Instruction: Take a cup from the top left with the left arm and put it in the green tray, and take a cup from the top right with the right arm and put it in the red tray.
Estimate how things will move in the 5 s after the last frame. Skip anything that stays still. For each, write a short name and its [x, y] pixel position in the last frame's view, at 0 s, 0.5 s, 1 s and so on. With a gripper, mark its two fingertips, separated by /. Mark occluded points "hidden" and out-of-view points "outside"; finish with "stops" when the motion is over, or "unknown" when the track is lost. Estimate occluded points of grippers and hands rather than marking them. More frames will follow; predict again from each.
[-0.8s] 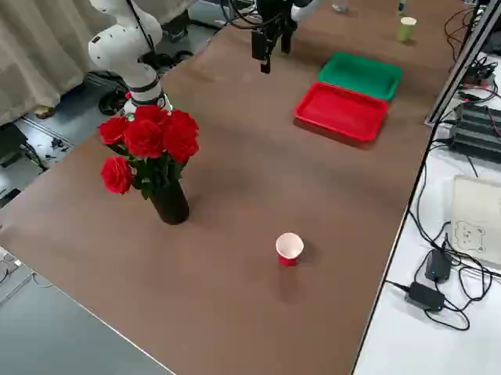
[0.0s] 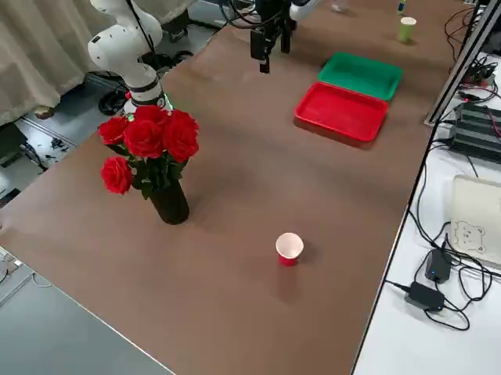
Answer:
red paper cup: [289, 249] [289, 249] [289, 249] [289, 249] [289, 250] [290, 250] [295, 225] [305, 183] [317, 144] [333, 108] [341, 90]
green paper cup: [406, 29] [406, 29] [406, 29] [406, 29] [406, 28] [406, 28] [396, 30] [378, 34] [368, 37] hidden hidden
robot's left gripper: outside outside [421, 15]/[422, 7] [414, 23]/[414, 16] [409, 27]/[409, 23] [406, 30]/[406, 29] [414, 12]/[414, 12] [386, 22]/[386, 22] [369, 51]/[369, 51] [365, 64]/[364, 63] [375, 60]/[371, 53]
robot's right gripper: [265, 73]/[284, 55] [266, 149]/[285, 128] [285, 209]/[300, 187] [296, 233]/[311, 210] [294, 244]/[306, 221] [292, 245]/[298, 233] [294, 237]/[294, 236] [303, 194]/[303, 193] [325, 124]/[326, 123] [345, 84]/[346, 83] [350, 84]/[351, 84]

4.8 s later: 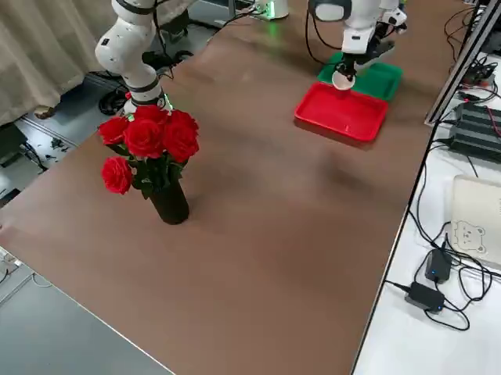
red paper cup: [342, 87] [340, 94] [338, 101] [337, 107] stops
robot's left gripper: [369, 64]/[367, 59] [393, 31]/[386, 23] outside outside stops
robot's right gripper: [350, 80]/[351, 80] [346, 90]/[347, 90] [344, 100]/[347, 98] [341, 101]/[349, 96] [342, 94]/[356, 87] [352, 93]/[371, 86] [318, 114]/[342, 101] [300, 103]/[318, 85] [289, 88]/[305, 70] [289, 80]/[305, 62] [280, 81]/[296, 62]

